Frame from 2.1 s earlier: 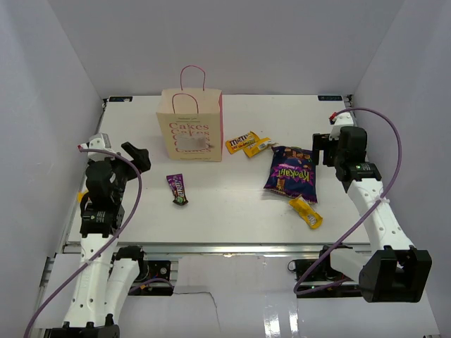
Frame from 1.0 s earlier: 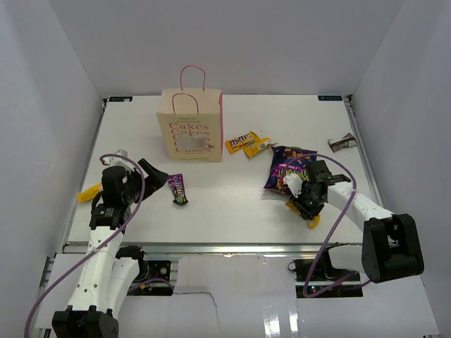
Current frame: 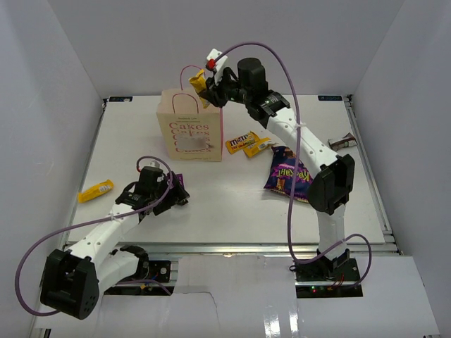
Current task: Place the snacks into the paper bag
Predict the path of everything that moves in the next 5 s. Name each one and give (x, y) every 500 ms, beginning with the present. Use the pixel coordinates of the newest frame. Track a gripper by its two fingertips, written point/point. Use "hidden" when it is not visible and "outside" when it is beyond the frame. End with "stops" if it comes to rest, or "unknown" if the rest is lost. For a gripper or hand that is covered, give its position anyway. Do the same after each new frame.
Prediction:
purple M&M's packet: (177, 189) (177, 189) (177, 189) (175, 180) (161, 135) (154, 77) (168, 74) hidden hidden hidden hidden
robot's left gripper: (170, 205)/(187, 195) (169, 196)/(186, 188) (173, 192)/(184, 188) (176, 188)/(176, 188) (155, 146)/(155, 146) (151, 71)/(152, 71) (167, 81)/(167, 81) (159, 85)/(174, 82) (131, 118)/(150, 114) (141, 158)/(156, 152) (146, 166)/(160, 159)
robot's right gripper: (201, 94)/(203, 90) (200, 106)/(215, 87) (245, 141)/(254, 121) (263, 156)/(273, 138) (269, 158)/(280, 140) (270, 165)/(281, 147) (272, 168)/(283, 150) (281, 159)/(301, 150) (306, 160)/(327, 166) (294, 159)/(307, 166) (292, 163)/(292, 164)

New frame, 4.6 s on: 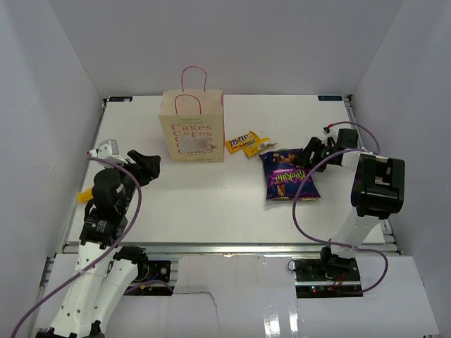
large purple snack bag: (288, 175) (288, 169) (284, 153) (263, 108) (227, 75) (202, 61) (182, 77) hidden hidden hidden hidden
paper bag with pink handles: (193, 125) (193, 125) (193, 125) (193, 125) (193, 125) (193, 125) (193, 125) (185, 127) (181, 127) stops
robot's left gripper: (143, 162)/(158, 155) (147, 167)/(161, 161) (149, 168)/(162, 162) (148, 168)/(162, 162) (148, 168)/(161, 161) (152, 170)/(164, 163) (154, 173)/(165, 166) (146, 183)/(158, 170) (115, 182)/(125, 159) (101, 196)/(103, 177) (102, 193)/(103, 188)
robot's right gripper: (293, 161)/(301, 166) (291, 162)/(291, 162) (286, 147)/(286, 146) (273, 101)/(273, 100) (231, 46)/(231, 45) (205, 43)/(206, 42) (183, 62)/(184, 61) (181, 76)/(190, 64) (227, 101)/(236, 85) (268, 177)/(275, 161) (272, 187)/(276, 171)

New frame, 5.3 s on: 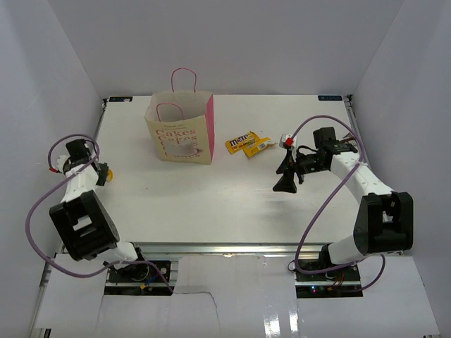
yellow snack bar: (97, 178) (138, 91) (160, 93) hidden hidden hidden hidden hidden hidden hidden hidden
yellow snack bar: (259, 146) (259, 146) (259, 146) (259, 146) (259, 146) (258, 144) (249, 114) (190, 82) (186, 93) (190, 114) (191, 117)
robot's left gripper: (104, 179)/(105, 174) (147, 95)/(151, 94) (172, 97)/(176, 97) (164, 98)/(178, 96) (132, 115)/(155, 112) (130, 160)/(151, 152) (142, 174)/(160, 165) (145, 175)/(163, 168) stops
robot's right gripper: (272, 188)/(276, 173) (273, 186)/(276, 171) (274, 187)/(278, 171) (271, 169)/(283, 163) (254, 141)/(267, 150) (262, 148)/(264, 149) (249, 116)/(249, 116) (190, 89)/(191, 89) (186, 99)/(189, 94) (216, 99)/(233, 88) (240, 125)/(259, 128)

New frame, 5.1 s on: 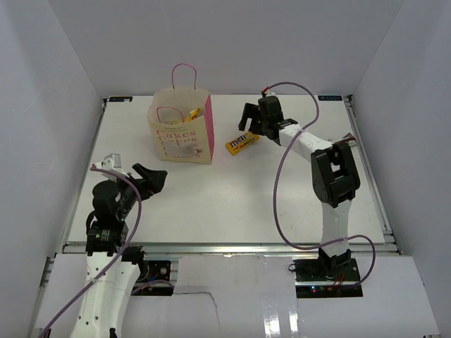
yellow M&M's packet: (242, 142) (242, 142) (242, 139) (238, 111) (201, 87) (192, 115) stops
brown snack bar: (342, 143) (342, 143) (342, 143) (342, 143) (342, 143) (342, 143) (342, 143) (341, 143) (332, 146) (302, 150) (240, 173)
robot's left gripper: (148, 178)/(165, 171) (150, 179)/(166, 172) (165, 178)/(179, 175) (167, 177)/(180, 174) (168, 176)/(181, 174) (168, 177)/(180, 176) (169, 177)/(182, 175) (173, 175)/(184, 171) (173, 174)/(183, 170) (175, 175)/(185, 169) (200, 185)/(209, 177)
robot's right gripper: (240, 126)/(259, 129) (241, 136)/(259, 140) (248, 136)/(248, 137) (251, 102)/(251, 102) (200, 73)/(200, 73) (191, 91)/(201, 83) (299, 116)/(321, 113) (334, 132)/(353, 143) (333, 142)/(341, 147) (304, 150)/(306, 150) (240, 182)/(239, 180)

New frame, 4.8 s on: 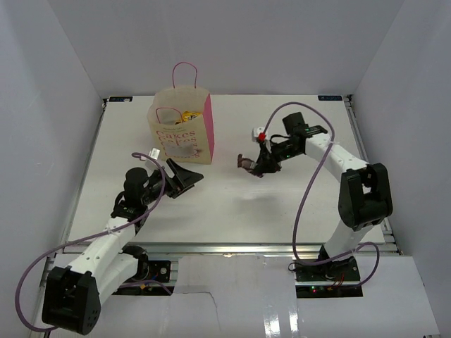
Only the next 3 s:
brown snack bar: (249, 165) (219, 191) (216, 186) (212, 171) (204, 110) (193, 102) (185, 118)
robot's left gripper: (194, 183)/(202, 176) (208, 187)/(217, 179) (213, 180)/(214, 179) (209, 162)/(210, 161) (199, 95)/(200, 95) (179, 79)/(199, 72) (136, 114)/(162, 112)
robot's right gripper: (253, 172)/(253, 170) (222, 195)/(221, 193) (220, 188)/(219, 185) (223, 188)/(222, 171) (251, 158)/(254, 139) (264, 159)/(272, 139) (295, 138)/(317, 129)

